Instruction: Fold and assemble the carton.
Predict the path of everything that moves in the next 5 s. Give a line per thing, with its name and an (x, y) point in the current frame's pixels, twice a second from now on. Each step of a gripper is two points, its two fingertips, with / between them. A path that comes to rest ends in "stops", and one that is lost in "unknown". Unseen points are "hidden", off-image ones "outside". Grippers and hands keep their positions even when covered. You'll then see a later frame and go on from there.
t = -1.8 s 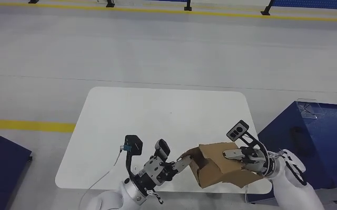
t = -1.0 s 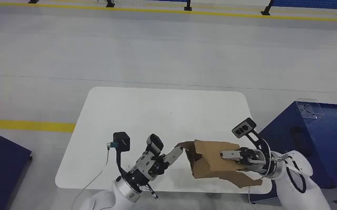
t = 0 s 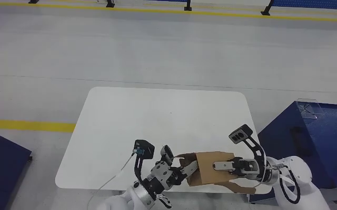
brown cardboard carton: (213, 170) (223, 164) (218, 163) (220, 168) (221, 169) (220, 174) (217, 170) (213, 160) (209, 150) (198, 147) (180, 148)
robot's left gripper: (172, 148)/(200, 164) (162, 141)/(188, 157) (145, 135)/(168, 147) (160, 140)/(184, 157) (169, 147)/(193, 167) (176, 152)/(202, 173) (171, 148)/(198, 166) (145, 142)/(164, 154) stops
robot's right gripper: (212, 166)/(212, 166) (225, 153)/(225, 154) (221, 147)/(220, 148) (219, 153)/(219, 153) (217, 153)/(217, 153) (213, 160)/(213, 160) (213, 159)/(212, 160) (212, 158)/(212, 158) (207, 120)/(207, 121) (206, 155)/(206, 155) (196, 143)/(191, 142)

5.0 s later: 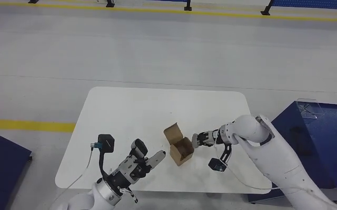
robot's left gripper: (145, 142)/(164, 154) (145, 142)/(164, 154) (145, 142)/(164, 154) (148, 155)/(174, 152) (150, 152)/(179, 151) (153, 154)/(181, 152) (152, 154)/(181, 152) (153, 153)/(181, 151) (157, 147)/(185, 146) (162, 143)/(190, 146) (165, 135)/(186, 136)
robot's right gripper: (196, 143)/(191, 142) (214, 113)/(213, 113) (213, 104)/(210, 113) (223, 97)/(220, 129) (219, 103)/(223, 132) (194, 130)/(211, 152) (186, 139)/(208, 156) (183, 144)/(206, 157) (184, 138)/(206, 155) (188, 132)/(206, 152) (193, 132)/(210, 153)

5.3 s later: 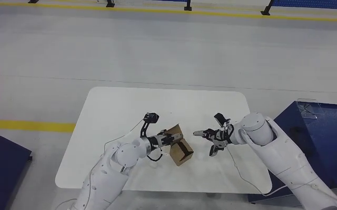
brown cardboard carton: (180, 148) (180, 149) (175, 153) (172, 157) (172, 157) (173, 157) (175, 156) (175, 155) stops
robot's left gripper: (168, 134)/(182, 135) (171, 136)/(173, 136) (164, 141)/(165, 141) (155, 151)/(176, 150) (162, 155)/(186, 158) (165, 155)/(190, 160) (170, 159)/(196, 168) (171, 155)/(199, 163) (166, 148)/(193, 156) (174, 149)/(202, 160) (174, 150)/(200, 160)
robot's right gripper: (193, 132)/(210, 153) (192, 132)/(210, 153) (192, 132)/(212, 151) (191, 133)/(209, 153) (189, 147)/(211, 163) (184, 155)/(207, 168) (182, 153)/(205, 166) (185, 147)/(206, 160) (187, 149)/(209, 163) (183, 150)/(205, 163) (183, 145)/(202, 157)

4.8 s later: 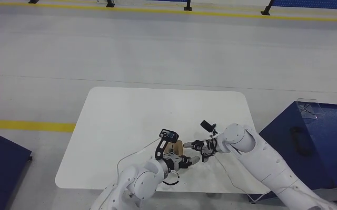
robot's left gripper: (174, 150)/(201, 159) (173, 151)/(200, 160) (173, 152)/(200, 160) (175, 151)/(201, 160) (176, 151)/(203, 159) (176, 151)/(202, 159) (176, 151)/(202, 159) (176, 151)/(203, 159) (176, 151)/(203, 159) (174, 145)/(202, 153) (172, 139)/(195, 157)

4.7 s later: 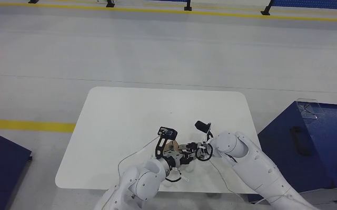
robot's left gripper: (174, 145)/(202, 153) (163, 144)/(178, 169) (160, 145)/(174, 170) (161, 142)/(175, 166) (160, 142)/(174, 166) (161, 144)/(174, 165) (161, 144)/(171, 161) (164, 148)/(173, 155) (154, 145)/(166, 142) (155, 139)/(170, 158) (179, 148)/(179, 148)
robot's right gripper: (178, 146)/(199, 155) (186, 141)/(204, 154) (184, 146)/(203, 159) (178, 147)/(198, 160) (176, 149)/(196, 161) (176, 149)/(196, 162) (179, 147)/(198, 160) (191, 138)/(205, 155) (186, 144)/(202, 160) (189, 139)/(201, 157) (190, 141)/(202, 159)

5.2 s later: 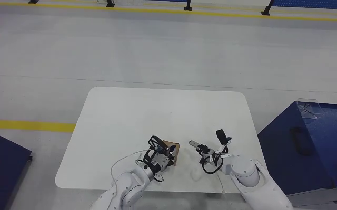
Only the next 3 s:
robot's left gripper: (177, 147)/(177, 147) (176, 146)/(176, 146) (176, 147)/(176, 148) (174, 148)/(174, 149) (161, 138)/(162, 139) (146, 135)/(172, 149) (145, 135)/(172, 150)

